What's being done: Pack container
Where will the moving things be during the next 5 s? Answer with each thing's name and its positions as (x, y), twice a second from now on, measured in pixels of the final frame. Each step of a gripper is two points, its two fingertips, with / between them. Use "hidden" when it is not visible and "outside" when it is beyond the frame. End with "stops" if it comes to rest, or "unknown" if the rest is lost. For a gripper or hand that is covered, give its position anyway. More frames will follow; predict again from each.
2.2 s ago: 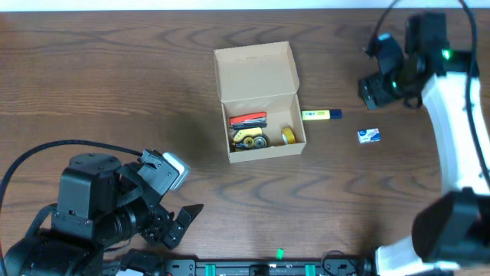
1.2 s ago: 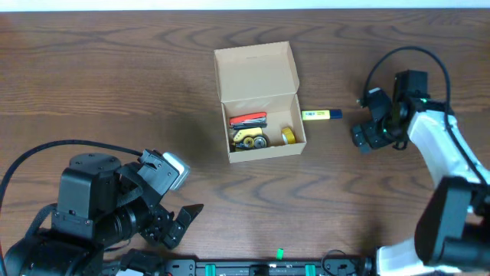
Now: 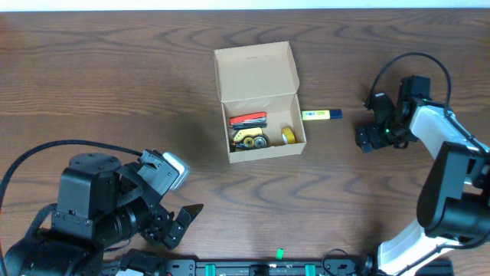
small blue and white box: hidden hidden hidden hidden (361, 122) (332, 128) (303, 133) (285, 135) (284, 132) hidden hidden
right gripper: (360, 131)/(364, 149) (359, 129)/(362, 144) (357, 127)/(359, 140) (355, 121)/(357, 134) (352, 114)/(354, 127) (323, 120)/(326, 133) (294, 125)/(297, 138) (276, 128)/(279, 140) (275, 126)/(279, 137) (271, 120)/(275, 131) (268, 112)/(273, 124)

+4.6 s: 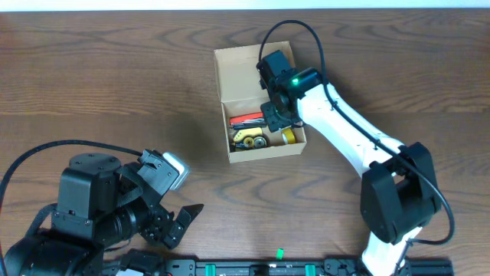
right gripper: (270, 119)/(275, 130) (267, 111)/(272, 122) (266, 108)/(271, 119) (266, 108)/(271, 120) (266, 108)/(272, 120) (266, 107)/(272, 120) (264, 106)/(273, 120) (268, 105)/(276, 122) (303, 93)/(307, 112) (318, 100)/(328, 117) (316, 111)/(330, 125)

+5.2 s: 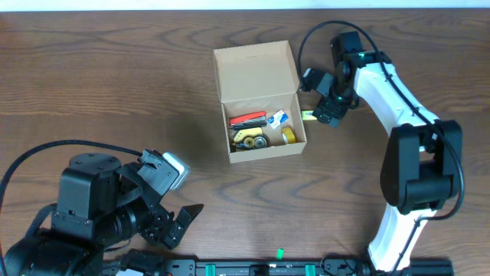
yellow highlighter with blue cap: (322, 114) (322, 114) (322, 114) (322, 114) (322, 114) (321, 114) (321, 111) (324, 95) (327, 75) (289, 96) (261, 116)
right gripper: (318, 111)/(330, 125) (326, 110)/(335, 124) (325, 110)/(334, 125) (325, 110)/(333, 126) (324, 110)/(332, 126) (324, 110)/(328, 123) (325, 108)/(324, 118) (327, 92)/(323, 101) (330, 72)/(324, 81) (294, 93)/(290, 103) (268, 112)/(266, 122)

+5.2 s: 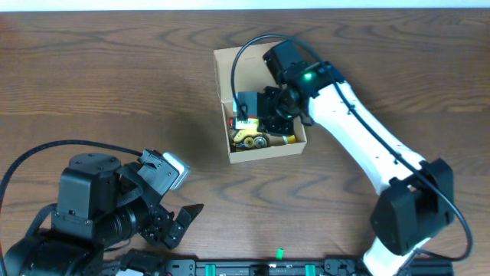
right gripper: (264, 119)/(263, 129) (265, 117)/(265, 126) (269, 123)/(269, 133) (267, 123)/(267, 133) (265, 121)/(265, 131) (265, 116)/(266, 126) (264, 113)/(265, 123) (262, 110)/(263, 120) (262, 108)/(263, 123) (262, 103)/(265, 122) (276, 100)/(284, 118)

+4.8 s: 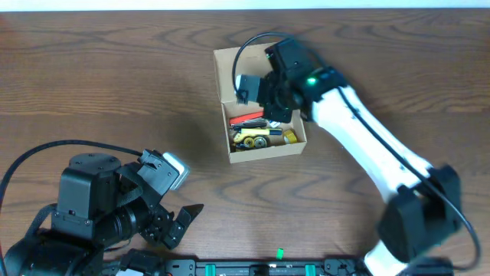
left gripper: (204, 205)/(204, 205) (204, 205)/(204, 205) (204, 205)/(204, 205) (205, 191)/(206, 193) (205, 154)/(206, 155) (206, 93)/(207, 96) (199, 72)/(199, 74) (197, 66)/(197, 68) (208, 61)/(208, 63) (219, 56)/(219, 58) (230, 51)/(230, 54)
right gripper: (263, 100)/(266, 120) (296, 98)/(312, 115) (336, 71)/(348, 91) (324, 83)/(331, 91) (320, 74)/(323, 78) (318, 68)/(320, 71) (316, 66)/(317, 69) (312, 66)/(313, 68) (305, 67)/(306, 69) (299, 67)/(299, 69) (295, 65)/(295, 68)

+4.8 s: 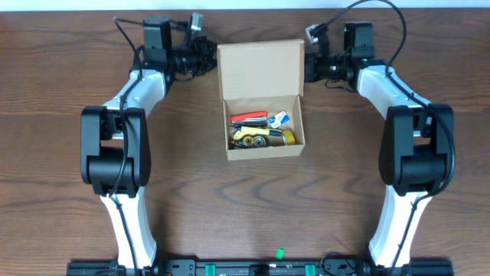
cardboard box with hinged lid: (262, 100) (263, 103) (264, 114) (265, 127) stops
left gripper: (226, 53)/(226, 55) (236, 49)/(236, 51) (240, 48)/(240, 51) (243, 54)/(243, 57) (228, 45)/(228, 48) (212, 37)/(212, 39) (223, 80)/(223, 82) (238, 131)/(237, 133) (237, 138)/(236, 140) stops
right gripper: (295, 67)/(295, 70) (296, 62)/(296, 64) (296, 71)/(296, 73) (296, 99)/(297, 101) (307, 84)/(308, 86) (318, 68)/(319, 71) (322, 64)/(323, 66) (322, 77)/(323, 80) (321, 97)/(322, 100) (314, 113)/(315, 116) (306, 128)/(307, 131)

